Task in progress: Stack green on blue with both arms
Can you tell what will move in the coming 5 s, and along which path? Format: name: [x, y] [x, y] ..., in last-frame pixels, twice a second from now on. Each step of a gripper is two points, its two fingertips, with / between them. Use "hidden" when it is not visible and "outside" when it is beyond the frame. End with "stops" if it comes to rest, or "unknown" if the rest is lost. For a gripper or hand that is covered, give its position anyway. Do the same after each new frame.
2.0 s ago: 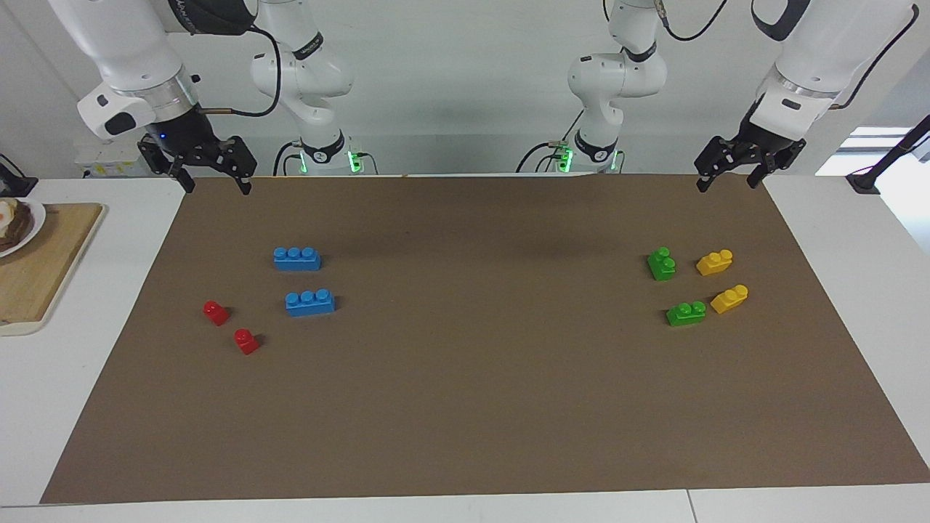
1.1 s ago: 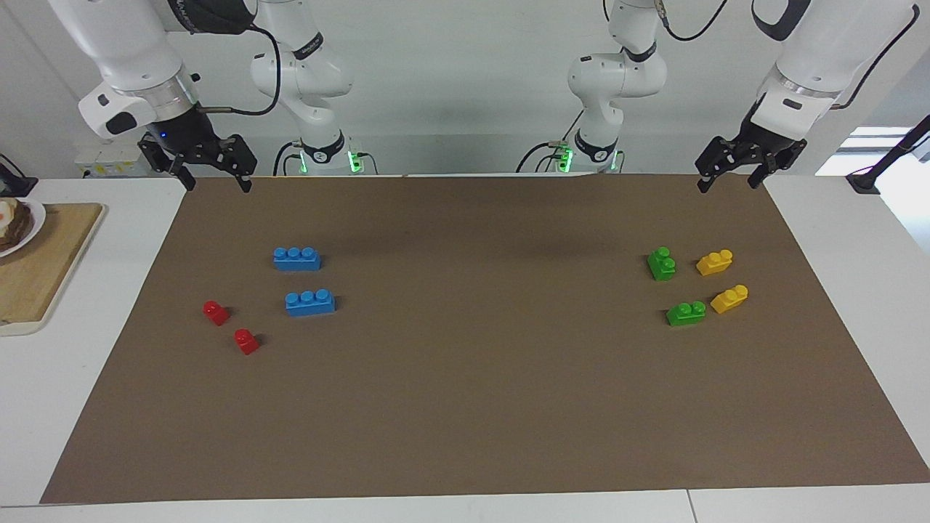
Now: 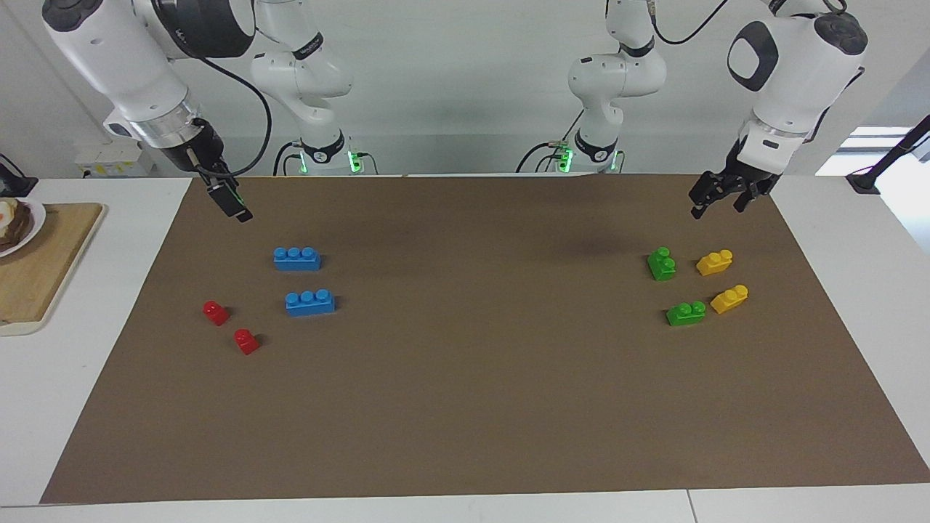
robot's left gripper: [699, 214]/[739, 207] [679, 234]/[717, 228] [665, 249]/[701, 242] [658, 257]/[693, 251] [653, 269]/[684, 264] [650, 269]/[680, 264] [649, 269]/[679, 264] [651, 270]/[671, 267] [657, 269]/[669, 267] [666, 266]/[678, 263] [668, 265]/[680, 260]
robot's right gripper: [232, 188]/[246, 217] [236, 217]/[236, 250] [245, 246]/[243, 281] [262, 256]/[259, 294] [280, 265]/[276, 301] [287, 276]/[283, 311] [292, 286]/[287, 321] [292, 291]/[289, 325] [303, 296]/[300, 326] stops

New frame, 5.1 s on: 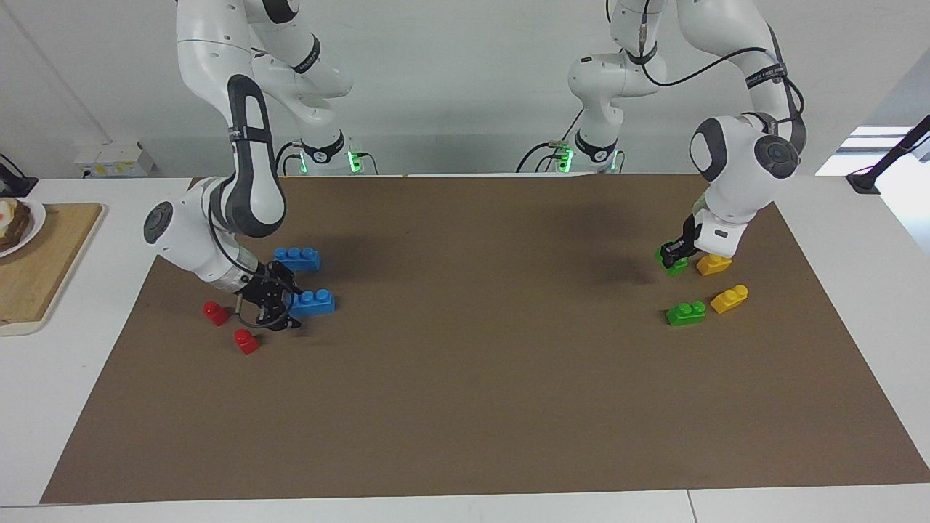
long blue brick: [310, 302] [308, 308] [327, 309] [432, 289] [495, 274] [491, 279] [485, 285] stops
green brick: [671, 259] [667, 253] [670, 254] [660, 256] [644, 258] [628, 261] [609, 267] [571, 272] [531, 268] [510, 270] [498, 273]
robot's left gripper: [669, 265]/[681, 260] [665, 261]/[675, 255] [668, 263]/[677, 256] [662, 266]/[669, 256] [650, 269]/[653, 257] [633, 270]/[633, 257] [615, 281]/[609, 269] [576, 280]/[570, 267] [537, 275]/[533, 262] [509, 280]/[507, 268] [502, 286]/[499, 274]
robot's right gripper: [301, 299]/[298, 325] [301, 307]/[299, 320] [317, 309]/[315, 322] [436, 283]/[434, 297] [489, 273]/[490, 286] [480, 278]/[481, 290] [475, 284]/[474, 296] stops

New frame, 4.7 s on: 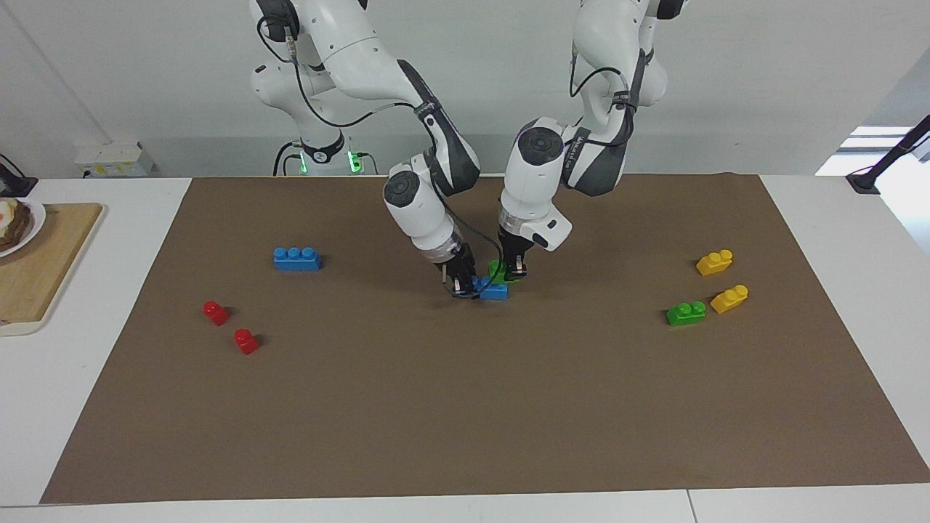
robot's left gripper: [505, 285]/[503, 273] [499, 285]/[497, 272] [499, 283]/[497, 271] [499, 286]/[497, 274] [501, 288]/[499, 270] [525, 290]/[518, 256] [568, 274]/[564, 239] [626, 257]/[632, 223] [685, 241]/[700, 213] [697, 231]/[724, 210] [710, 222]/[746, 206]
robot's right gripper: [477, 286]/[476, 297] [477, 286]/[476, 297] [477, 285]/[476, 297] [477, 285]/[477, 297] [477, 285]/[477, 297] [466, 284]/[465, 307] [433, 284]/[429, 318] [374, 277]/[389, 303] [317, 273]/[348, 288] [257, 239]/[303, 239] [224, 198]/[275, 196]

